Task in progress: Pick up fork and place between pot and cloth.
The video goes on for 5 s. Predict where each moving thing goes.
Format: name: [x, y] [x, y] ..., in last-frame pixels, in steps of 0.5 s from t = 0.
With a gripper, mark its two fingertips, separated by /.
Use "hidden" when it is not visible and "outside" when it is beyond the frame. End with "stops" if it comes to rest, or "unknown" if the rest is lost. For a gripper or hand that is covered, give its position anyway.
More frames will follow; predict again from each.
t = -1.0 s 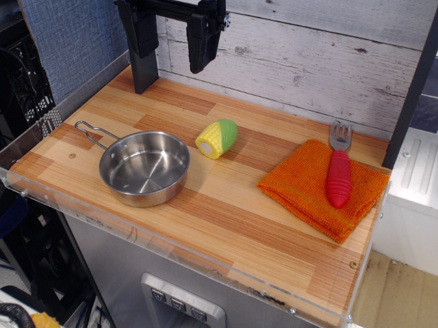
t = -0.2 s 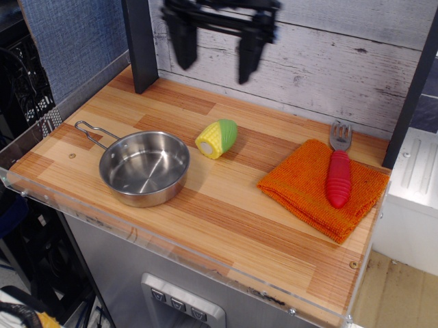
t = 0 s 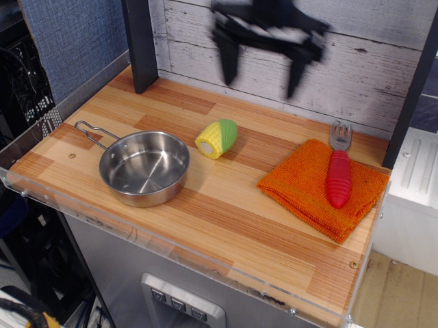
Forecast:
fork with red handle: [339, 166] [339, 166] [339, 166] [339, 166] [339, 166] [347, 166] [348, 154] [344, 109] [287, 157] [247, 188] [221, 191]
black robot gripper: [229, 85]/[289, 98] [312, 153]/[369, 171] [324, 176]/[375, 198] [322, 171]/[374, 191] [318, 182]/[368, 204] [326, 184]/[357, 197] [327, 174]/[357, 187] [319, 132]/[351, 143] [260, 172]/[287, 186] [218, 201]/[243, 215] [191, 203]/[215, 217]

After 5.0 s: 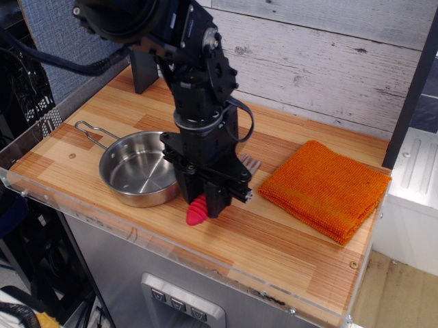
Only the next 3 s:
black robot gripper: [191, 203]/[215, 217] [196, 213]/[220, 226] [187, 187]/[231, 206] [176, 97]/[230, 116] [180, 72]/[232, 89] stops

